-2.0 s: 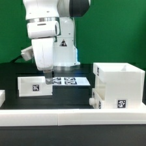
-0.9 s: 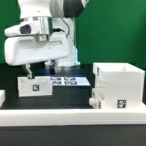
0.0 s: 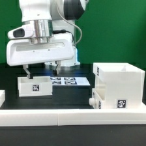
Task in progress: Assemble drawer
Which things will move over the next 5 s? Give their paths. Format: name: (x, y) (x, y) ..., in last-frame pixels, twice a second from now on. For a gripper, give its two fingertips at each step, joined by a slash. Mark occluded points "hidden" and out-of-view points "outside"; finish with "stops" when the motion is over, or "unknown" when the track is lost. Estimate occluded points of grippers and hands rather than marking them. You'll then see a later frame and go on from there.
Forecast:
white drawer with knob: (35, 86) (35, 86) (35, 86) (38, 85) (41, 85) (46, 83) (51, 82) (56, 81) (62, 82) (67, 84) (73, 86)
gripper: (32, 78)/(53, 76) (36, 82)/(55, 80) (37, 89)/(56, 87) (46, 88)/(51, 88) (53, 86)/(54, 85) (61, 81)/(63, 81) (65, 79)/(66, 78) (63, 80)/(64, 79) (62, 81)/(63, 81) (67, 84)/(67, 84) (68, 85)/(68, 85)

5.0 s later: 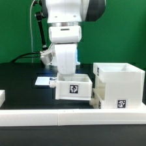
white drawer with knob: (73, 86) (78, 87) (83, 87) (82, 88) (82, 88) (82, 88) (82, 88) (82, 88) (79, 86) stops
gripper: (68, 85)/(68, 85) (72, 86)/(72, 85) (75, 85)/(75, 85) (75, 86)/(75, 85) (73, 86)/(72, 85) (75, 85)/(75, 84) (75, 85)/(75, 84) (74, 86)/(74, 85) (70, 84)/(70, 84) (72, 84)/(72, 84) (72, 85)/(72, 85)

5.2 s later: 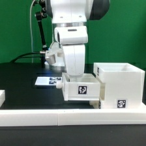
white drawer with knob: (80, 87) (85, 86) (90, 87) (95, 87) (94, 87) (94, 87) (94, 87) (94, 87) (97, 87) (101, 86) (111, 86)
gripper: (73, 85)/(73, 84) (78, 84)/(77, 84) (82, 84)/(81, 84) (85, 85)/(84, 84) (87, 88)/(83, 82) (86, 76)/(82, 70) (79, 69)/(75, 63) (66, 83)/(62, 76) (72, 89)/(68, 81) (83, 91)/(78, 83) (93, 91)/(89, 82)

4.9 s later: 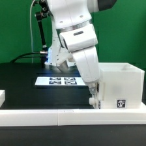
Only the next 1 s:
gripper: (92, 91)/(87, 83) (94, 91)/(89, 82) (96, 91)/(91, 82)

